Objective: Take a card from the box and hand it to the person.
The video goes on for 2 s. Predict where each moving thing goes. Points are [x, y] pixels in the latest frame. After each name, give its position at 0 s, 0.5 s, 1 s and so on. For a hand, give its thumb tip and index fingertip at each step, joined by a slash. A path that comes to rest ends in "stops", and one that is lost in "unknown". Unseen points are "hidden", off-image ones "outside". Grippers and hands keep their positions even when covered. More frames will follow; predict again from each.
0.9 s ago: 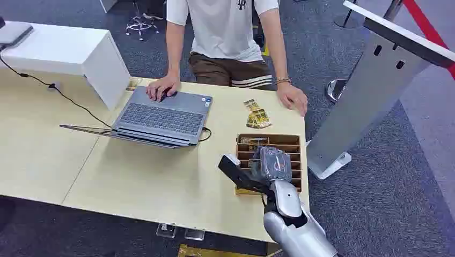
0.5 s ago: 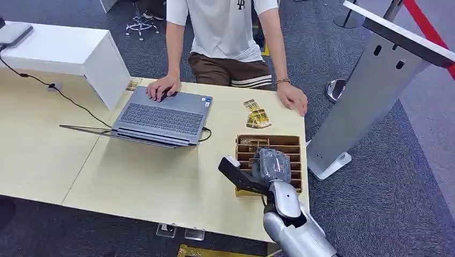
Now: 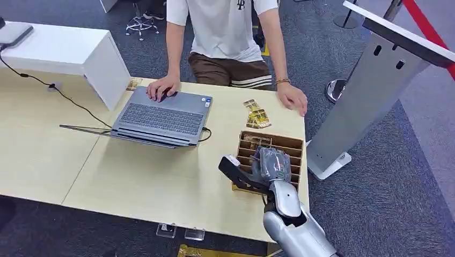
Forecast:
small gold card: [257, 158] [262, 147] [269, 122] [264, 119] [261, 117]
robot hand: [255, 160]/[259, 151] [259, 147]/[263, 138] [264, 126]/[268, 116] [250, 141]/[267, 112] [238, 152]/[266, 109]
human hand on the right: [290, 108]/[302, 115] [283, 106]/[280, 118] [281, 100]/[264, 125] [267, 99]/[262, 116] [256, 98]/[261, 109]

